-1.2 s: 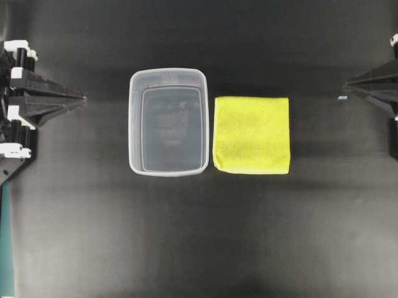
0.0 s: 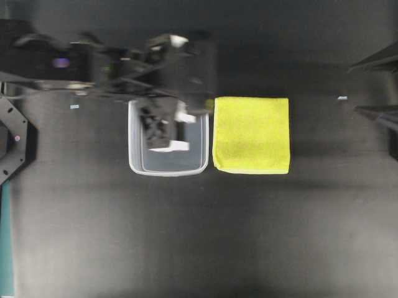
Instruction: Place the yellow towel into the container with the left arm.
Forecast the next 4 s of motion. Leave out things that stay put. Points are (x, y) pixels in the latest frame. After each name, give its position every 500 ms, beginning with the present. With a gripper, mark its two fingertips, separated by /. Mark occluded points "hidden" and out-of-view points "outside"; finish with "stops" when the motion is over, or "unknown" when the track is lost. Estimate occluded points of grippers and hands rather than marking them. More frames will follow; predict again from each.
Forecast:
yellow towel: (252, 135) (252, 135) (252, 135) (255, 137) (241, 125) (208, 116) (179, 115) (173, 120) (172, 125)
robot's left gripper: (211, 99)/(211, 108) (263, 92)/(259, 136) (258, 105)/(254, 144) (258, 127)/(256, 145) (271, 116)/(270, 123) (189, 90)/(188, 98) (174, 101)/(174, 108) (167, 91)/(164, 129) (142, 66)/(142, 113)
robot's right gripper: (356, 113)/(351, 64) outside outside outside outside outside stops

